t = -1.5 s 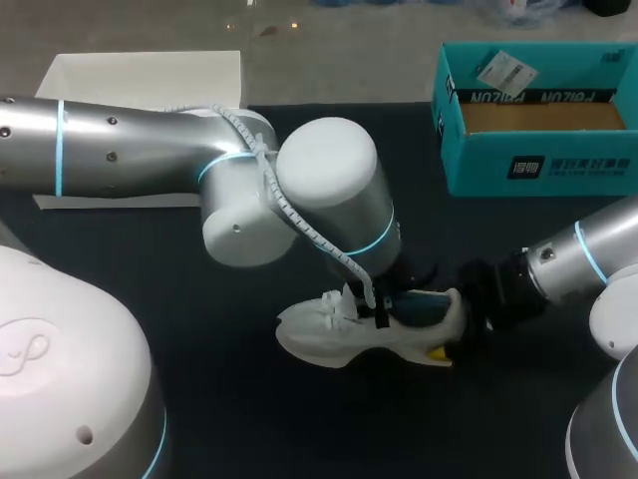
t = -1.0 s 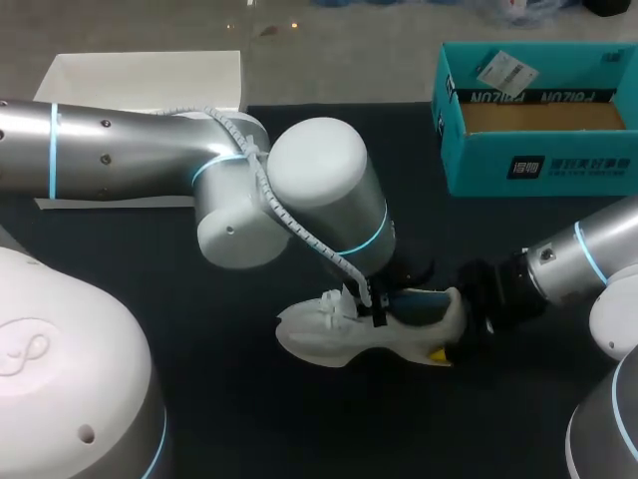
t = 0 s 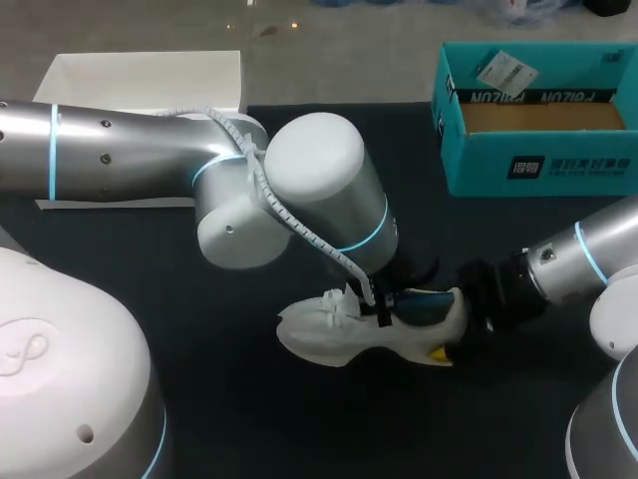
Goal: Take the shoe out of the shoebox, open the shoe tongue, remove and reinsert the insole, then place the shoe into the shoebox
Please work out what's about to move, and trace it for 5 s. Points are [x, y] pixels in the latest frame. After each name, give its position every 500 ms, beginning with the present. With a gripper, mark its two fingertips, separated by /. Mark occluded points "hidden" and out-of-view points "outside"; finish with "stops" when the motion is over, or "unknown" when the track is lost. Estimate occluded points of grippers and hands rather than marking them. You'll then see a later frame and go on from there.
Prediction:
blue and black insole: [379, 316] [382, 309] [384, 301] [392, 291] [405, 284] [417, 288] [417, 288] [417, 288] [420, 284] [420, 264] [427, 235]
robot's left gripper: [393, 306]/[393, 308] [393, 298]/[393, 300] [402, 280]/[402, 282] [405, 274]/[406, 276] [422, 262]/[423, 264] [408, 270]/[412, 287] [408, 277]/[412, 294] [418, 280]/[422, 297] [424, 288]/[425, 290] [417, 266]/[418, 268] [417, 236]/[417, 238]

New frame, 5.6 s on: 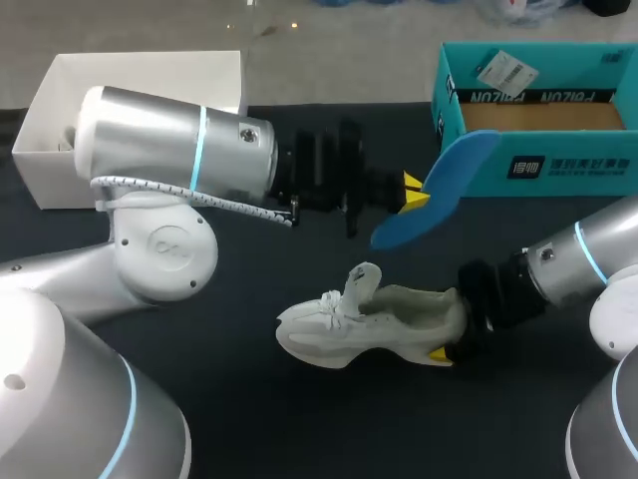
blue and black insole: [438, 191] [440, 187] [440, 187] [441, 178] [442, 170] [440, 166] [424, 183] [408, 200] [396, 210] stops
robot's left gripper: [426, 196]/[426, 198] [428, 191]/[429, 193] [428, 191]/[429, 193] [444, 186]/[444, 188] [424, 180]/[424, 182] [434, 161]/[434, 162] [445, 198]/[445, 199] [403, 205]/[402, 206] [381, 208]/[381, 209] stops

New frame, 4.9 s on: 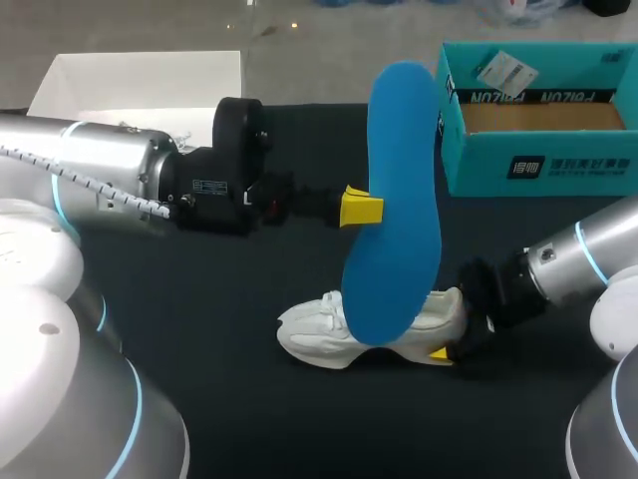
robot's right gripper: [432, 357]/[428, 315] [442, 347]/[441, 303] [452, 339]/[453, 294] [449, 330]/[448, 285] [448, 332]/[448, 287] [447, 331]/[447, 286] [446, 331]/[446, 286] [437, 297]/[438, 251] [404, 305]/[403, 260] [396, 313]/[395, 295] [399, 309]/[399, 307]

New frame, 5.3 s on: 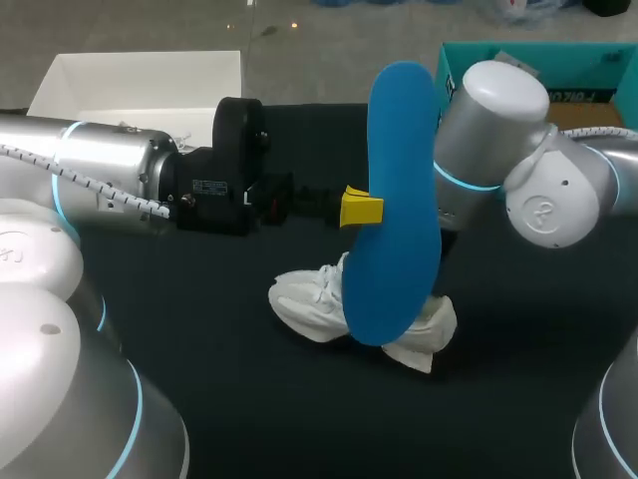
white sneaker: [365, 312] [360, 295] [363, 287] [361, 290] [367, 292] stops
blue and black insole: [395, 211] [395, 211] [395, 211] [395, 211] [395, 211] [395, 211] [395, 211] [395, 211] [395, 211] [395, 211] [389, 190]
robot's right gripper: [391, 302]/[391, 301] [388, 296]/[389, 295] [388, 298]/[390, 298] [384, 301]/[386, 301] [389, 307]/[391, 307] [377, 299]/[396, 301] [387, 271]/[433, 285] [415, 248]/[453, 267] [417, 249]/[454, 269] [447, 181]/[462, 218] [474, 133]/[473, 182]

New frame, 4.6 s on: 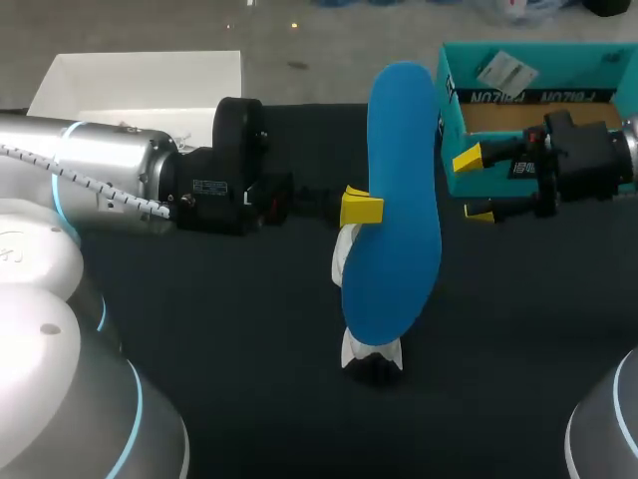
blue and black insole: [395, 211] [388, 184] [381, 158] [380, 143] [388, 145] [391, 160] [393, 190] [425, 178] [437, 186] [428, 199] [419, 204]
robot's left gripper: [381, 208]/[381, 209] [381, 208]/[380, 209] [359, 184]/[359, 186] [363, 153]/[363, 156] [368, 145]/[368, 148] [374, 153]/[374, 156] [381, 188]/[380, 190] [412, 175]/[411, 177] [424, 166]/[419, 184] [388, 132]/[362, 189] [385, 112]/[342, 165]
robot's right gripper: [453, 172]/[464, 211] [478, 130]/[473, 181] [476, 131]/[468, 181] [476, 131]/[468, 181] [476, 131]/[469, 181] [476, 131]/[468, 181] [466, 125]/[460, 174] [442, 137]/[439, 163] [443, 157]/[443, 159] [436, 172]/[437, 174] [426, 181]/[427, 183]

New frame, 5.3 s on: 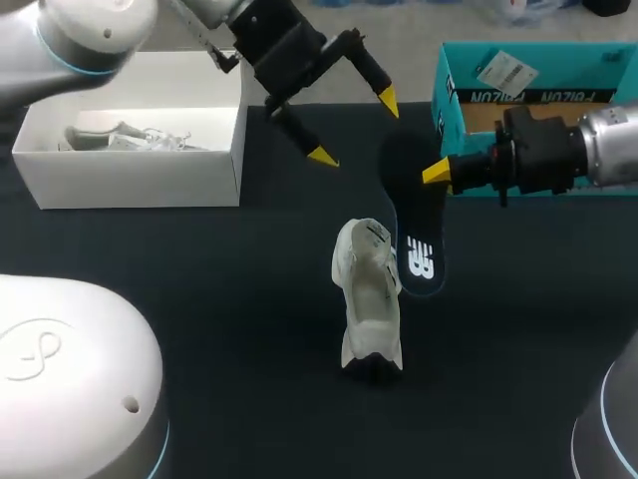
blue and black insole: [414, 208] [406, 205] [406, 200] [406, 201] [407, 202] [409, 203] [413, 205] [413, 188] [414, 171] [415, 154] [408, 159]
robot's left gripper: [393, 116]/[341, 161] [413, 95]/[352, 126] [419, 105]/[352, 114] [426, 111]/[357, 108] [439, 101]/[369, 99] [417, 82]/[347, 94] [380, 79]/[319, 109] [391, 85]/[341, 124] [399, 92]/[369, 131] [407, 108]/[395, 131] [415, 123]/[413, 127]
robot's right gripper: [424, 180]/[424, 183] [415, 175]/[415, 177] [416, 169]/[416, 171] [415, 172]/[416, 174] [415, 173]/[415, 176] [420, 170]/[420, 172] [422, 174]/[422, 176] [436, 142]/[435, 145] [438, 122]/[437, 125] [427, 128]/[426, 131] [420, 130]/[419, 133]

